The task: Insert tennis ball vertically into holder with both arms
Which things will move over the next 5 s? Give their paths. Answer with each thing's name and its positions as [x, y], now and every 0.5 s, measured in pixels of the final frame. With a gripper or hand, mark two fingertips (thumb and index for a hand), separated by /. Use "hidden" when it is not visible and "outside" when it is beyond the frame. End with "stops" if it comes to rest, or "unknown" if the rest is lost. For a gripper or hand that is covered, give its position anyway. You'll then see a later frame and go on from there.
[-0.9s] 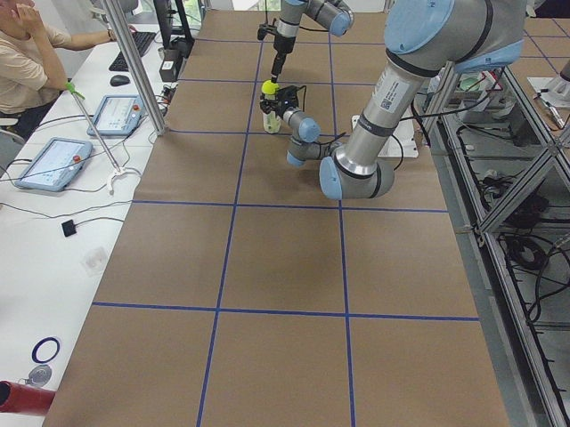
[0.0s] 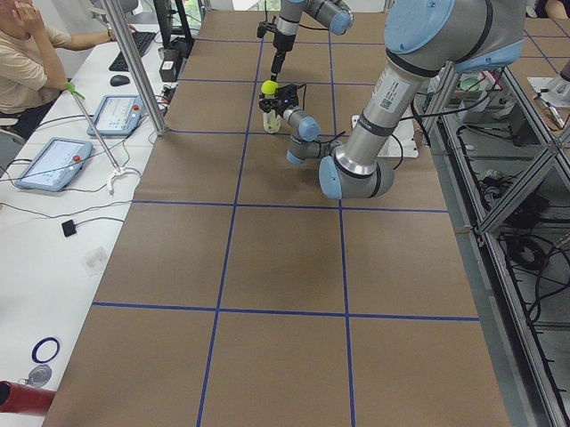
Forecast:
yellow tennis ball: [270, 88] [270, 96] [270, 104] [271, 112] stops
human hand on the left: [13, 15]/[16, 4] [13, 15]/[15, 4] [13, 16]/[15, 5] [13, 16]/[14, 5] [17, 17]/[18, 6] [22, 17]/[23, 6] [27, 18]/[28, 6] [28, 19]/[29, 7] [27, 20]/[27, 7] [20, 19]/[21, 8] [15, 19]/[15, 9]
robot's left gripper: [261, 96]/[279, 90] [261, 95]/[279, 89] [261, 96]/[279, 89] [261, 96]/[279, 90] [261, 96]/[279, 90] [261, 96]/[279, 90] [262, 88]/[280, 81] [259, 76]/[278, 68] [242, 83]/[260, 75] [211, 125]/[230, 116] [179, 175]/[200, 165]
robot's right gripper: [273, 81]/[277, 72] [271, 79]/[275, 71] [271, 80]/[273, 76] [270, 81]/[270, 81] [268, 78]/[268, 78] [252, 46]/[256, 43] [242, 28]/[246, 20] [241, 28]/[244, 19] [244, 21]/[245, 11] [248, 13]/[247, 4] [256, 9]/[254, 0]

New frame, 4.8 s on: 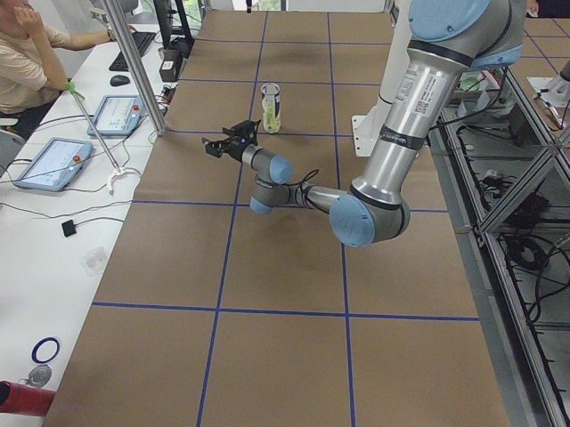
human hand on the left: [16, 19]/[16, 9] [12, 20]/[14, 10] [8, 22]/[11, 12] [7, 23]/[11, 14] [7, 24]/[11, 15] [6, 25]/[9, 18] [7, 26]/[11, 18] [8, 26]/[10, 19] [7, 26]/[6, 21] [7, 27]/[2, 23] [8, 27]/[2, 24]
robot's left gripper: [191, 159]/[211, 150] [156, 212]/[178, 196] [138, 224]/[158, 200] [161, 217]/[179, 194] [190, 267]/[210, 243] [232, 321]/[246, 291] [257, 328]/[260, 293] [249, 326]/[253, 292] [237, 322]/[246, 288] stops
robot's right gripper: [253, 10]/[251, 1] [259, 9]/[256, 1] [259, 9]/[257, 1] [259, 9]/[257, 1] [260, 9]/[258, 2] [264, 11]/[262, 3] stops

